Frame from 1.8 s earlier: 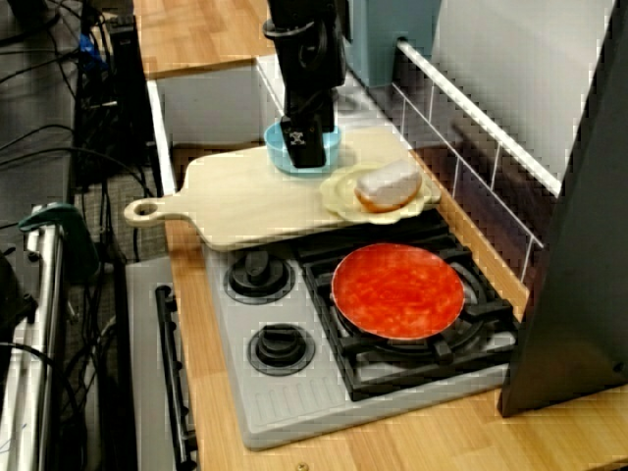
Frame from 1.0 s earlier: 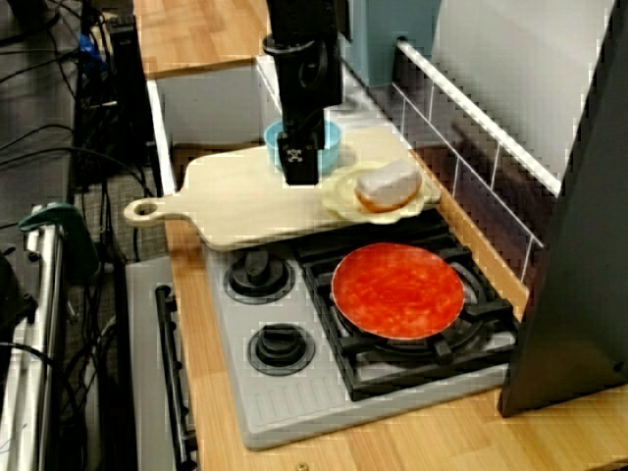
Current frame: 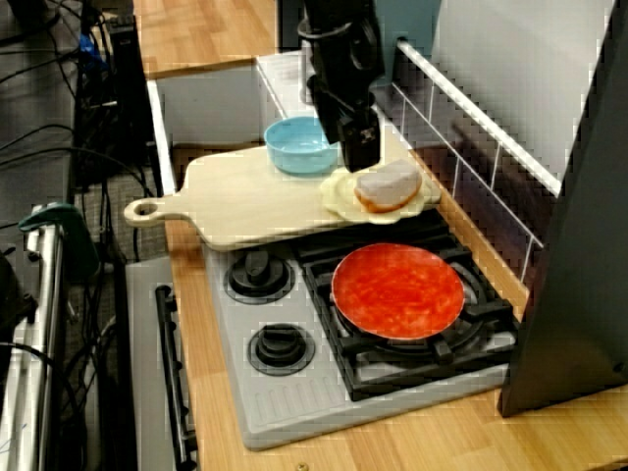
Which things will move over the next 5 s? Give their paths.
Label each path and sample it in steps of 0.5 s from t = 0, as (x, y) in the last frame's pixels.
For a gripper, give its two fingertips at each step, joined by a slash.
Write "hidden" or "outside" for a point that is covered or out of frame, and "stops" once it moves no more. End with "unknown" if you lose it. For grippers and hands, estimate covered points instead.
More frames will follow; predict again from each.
orange and white toy sushi: (389, 186) (389, 186) (396, 186) (401, 189) (395, 186) (385, 178) (380, 173) (377, 165) (383, 178) (389, 219) (390, 267)
black robot gripper: (365, 167)/(339, 139) (391, 189)/(363, 160) (400, 206)/(373, 175) (398, 211)/(376, 185) (388, 207)/(370, 186) (372, 197)/(361, 175) (358, 187)/(357, 162) (346, 176)/(355, 148) (348, 187)/(363, 158) (352, 226)/(372, 194) (350, 274)/(375, 239)

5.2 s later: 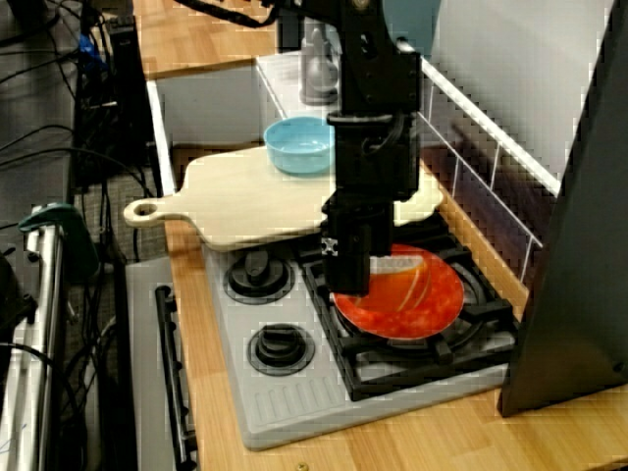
orange and white toy sushi: (390, 286) (398, 297) (399, 302) stops
black robot gripper: (349, 292)/(376, 257) (361, 305)/(386, 269) (372, 295)/(391, 271) (363, 279)/(383, 256) (355, 250)/(374, 228) (350, 194)/(367, 171) (326, 141)/(341, 115) (288, 146)/(298, 118) (285, 126)/(287, 99) (295, 122)/(295, 95) (294, 140)/(307, 114)

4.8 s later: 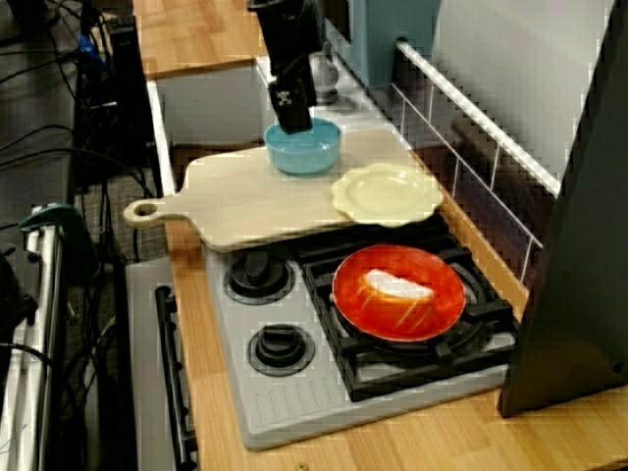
light blue bowl: (303, 145) (303, 145) (303, 145) (302, 146) (303, 158) (299, 169) (287, 177) (262, 181) (240, 182) stops
black robot gripper: (297, 132)/(304, 105) (289, 152)/(312, 129) (278, 178)/(306, 145) (272, 197)/(299, 153) (268, 218)/(296, 172) (256, 222)/(287, 181) (235, 215)/(267, 183) (204, 209)/(238, 181) (176, 199)/(212, 172) (172, 185)/(208, 160) (194, 166)/(221, 137)

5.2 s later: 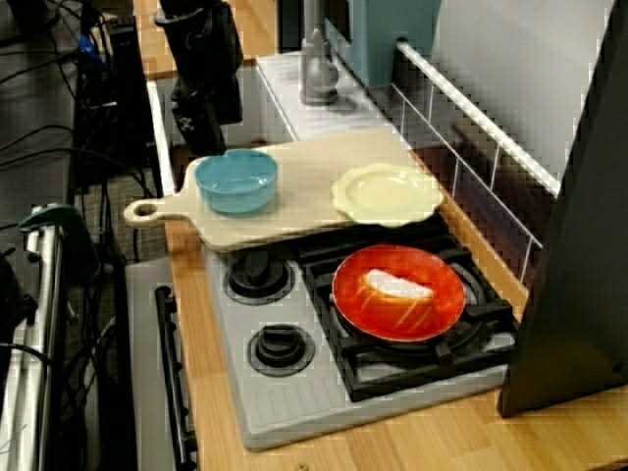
light blue bowl: (237, 182) (237, 182) (237, 182) (236, 181) (233, 178) (232, 168) (242, 154) (245, 142) (240, 138) hidden hidden
black robot gripper: (210, 155)/(230, 123) (220, 162)/(235, 131) (230, 170)/(239, 139) (237, 175)/(242, 146) (229, 170)/(233, 144) (234, 153)/(238, 128) (241, 140)/(243, 117) (244, 126)/(246, 104) (242, 114)/(244, 92) (246, 114)/(246, 89) (242, 109)/(244, 85)

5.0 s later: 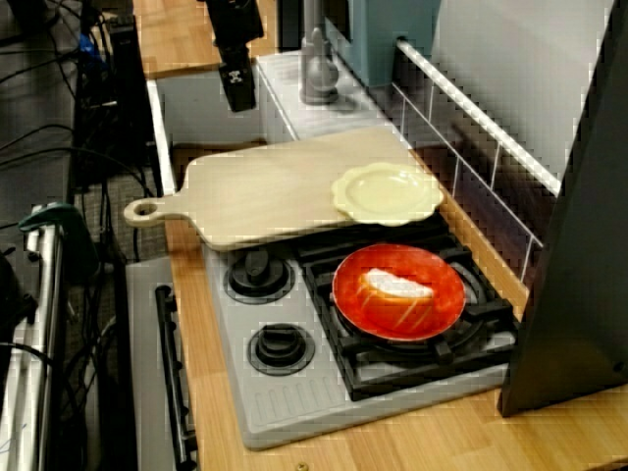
black robot gripper: (242, 109)/(244, 85) (254, 116)/(261, 93) (285, 135)/(295, 109) (320, 151)/(335, 123) (336, 178)/(354, 146) (345, 208)/(368, 173) (355, 237)/(381, 199) (367, 269)/(394, 227) (381, 303)/(406, 257) (386, 317)/(411, 270) (381, 319)/(408, 272)

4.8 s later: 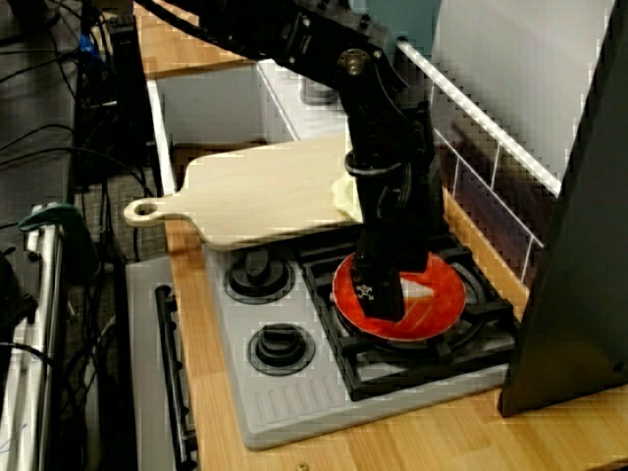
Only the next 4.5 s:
orange and white toy sushi: (394, 301) (394, 301) (394, 301) (394, 301) (394, 301) (397, 303) (383, 266) (365, 213) (346, 156) (332, 111)
black robot gripper: (385, 319)/(409, 272) (376, 319)/(405, 272) (374, 319)/(404, 272) (374, 319)/(404, 272) (378, 326)/(410, 280) (388, 330)/(416, 287) (378, 288)/(404, 250) (364, 231)/(384, 196) (350, 169)/(361, 137) (339, 120)/(343, 90)

